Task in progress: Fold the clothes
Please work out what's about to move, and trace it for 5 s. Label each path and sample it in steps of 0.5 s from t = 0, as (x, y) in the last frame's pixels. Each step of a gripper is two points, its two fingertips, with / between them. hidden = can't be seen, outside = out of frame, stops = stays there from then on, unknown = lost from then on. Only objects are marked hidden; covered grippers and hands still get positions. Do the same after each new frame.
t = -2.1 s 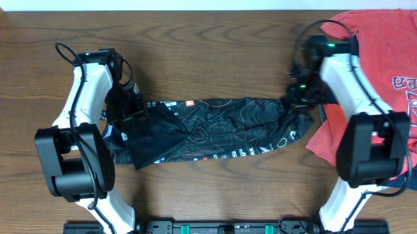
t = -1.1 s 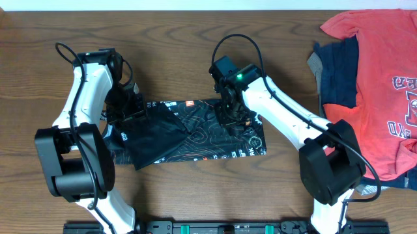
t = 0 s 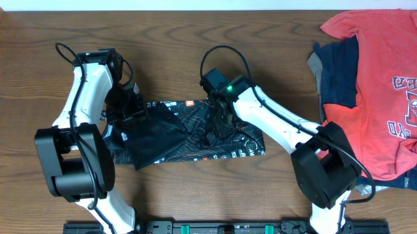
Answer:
black printed jersey: (185, 131) (184, 131) (184, 131) (184, 131) (184, 131) (182, 131) (179, 132) (176, 132) (160, 130) (177, 129) (189, 129)
robot's left gripper: (136, 129)/(149, 125) (136, 129)/(149, 125) (136, 129)/(149, 125) (126, 131)/(147, 126) (107, 124)/(134, 119) (103, 130)/(129, 127) (117, 132)/(132, 130) (122, 132)/(124, 132) (99, 123)/(101, 123) (154, 118)/(154, 118) (188, 111)/(189, 111)
robot's right gripper: (221, 131)/(236, 125) (209, 139)/(209, 139) (203, 141)/(215, 133) (236, 115)/(267, 110) (264, 112)/(297, 112) (268, 112)/(300, 113) (268, 113)/(300, 113) (268, 113)/(300, 114) (273, 111)/(306, 113) (275, 111)/(308, 114) (276, 113)/(309, 116)

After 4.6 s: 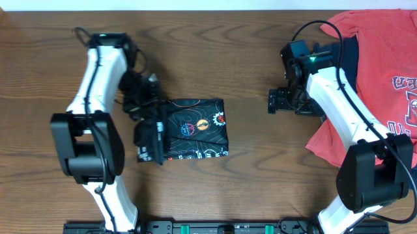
black printed jersey: (182, 129) (191, 129) (197, 129) (197, 129) (197, 129) (197, 129) (203, 130) (207, 131) stops
robot's left gripper: (162, 118)/(163, 117) (193, 111)/(194, 111) (201, 115)/(208, 113) (199, 112)/(215, 107) (142, 103)/(158, 96) (147, 127)/(162, 119) stops
robot's right gripper: (275, 111)/(308, 114) (276, 114)/(309, 116) (276, 113)/(309, 116) (267, 115)/(299, 116) (206, 136)/(232, 123) (192, 152)/(210, 139) (223, 145)/(232, 144) (223, 134)/(238, 132) (203, 133)/(219, 125) (211, 133)/(214, 131) (204, 135)/(218, 129)

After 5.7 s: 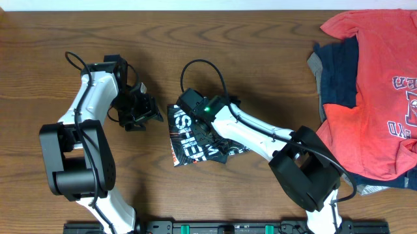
black printed jersey: (208, 131) (208, 131) (208, 131) (208, 131) (209, 130) (208, 129) (203, 126) (203, 126) (205, 129) (201, 121) (156, 94)
robot's left gripper: (146, 127)/(163, 120) (146, 128)/(163, 120) (149, 125)/(165, 117) (168, 95)/(183, 93) (173, 99)/(189, 99) (172, 118)/(184, 117) (165, 141)/(181, 137) (168, 87)/(194, 89) (186, 100)/(206, 102) (201, 108)/(203, 109) (126, 66)/(127, 65)
robot's right gripper: (210, 135)/(210, 135) (239, 124)/(239, 124) (261, 127)/(268, 127) (239, 135)/(246, 135) (237, 146)/(243, 146) (238, 136)/(245, 136) (247, 108)/(262, 107) (253, 116)/(273, 114) (257, 120)/(278, 119) stops

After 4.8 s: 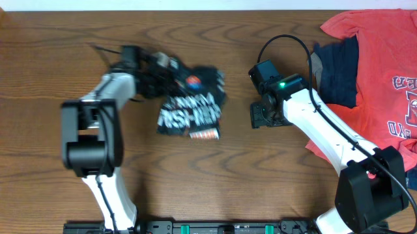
black printed jersey: (192, 103) (102, 80) (86, 88) (83, 88) stops
robot's left gripper: (171, 83)/(172, 83) (70, 79)/(71, 77) (53, 103)/(60, 80) (65, 139)/(74, 111) (78, 156)/(93, 129) (122, 140)/(146, 122) (154, 158)/(184, 155) (163, 149)/(195, 152) (141, 126)/(178, 132) (138, 126)/(175, 131) (138, 125)/(175, 131)
robot's right gripper: (258, 121)/(279, 120) (258, 121)/(279, 120) (258, 121)/(279, 120) (256, 121)/(280, 119) (256, 121)/(280, 119) (256, 111)/(287, 115) (279, 131)/(309, 144) (272, 135)/(303, 143) (288, 130)/(324, 134) (290, 130)/(325, 134) (297, 129)/(333, 135)

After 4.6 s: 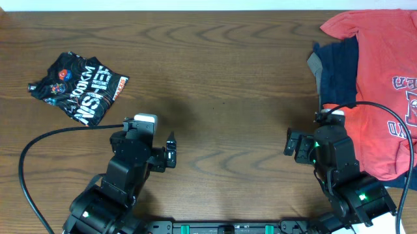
robot's left gripper: (138, 126)/(175, 131) (137, 125)/(174, 131) (137, 125)/(174, 131) (137, 125)/(174, 131) (137, 125)/(174, 131) (136, 126)/(173, 132) (99, 145)/(135, 137) (106, 143)/(138, 134) (99, 132)/(133, 124) (109, 135)/(142, 129) (109, 134)/(142, 129)
robot's right gripper: (290, 130)/(325, 134) (301, 126)/(337, 131) (308, 127)/(345, 126) (301, 131)/(337, 129) stops

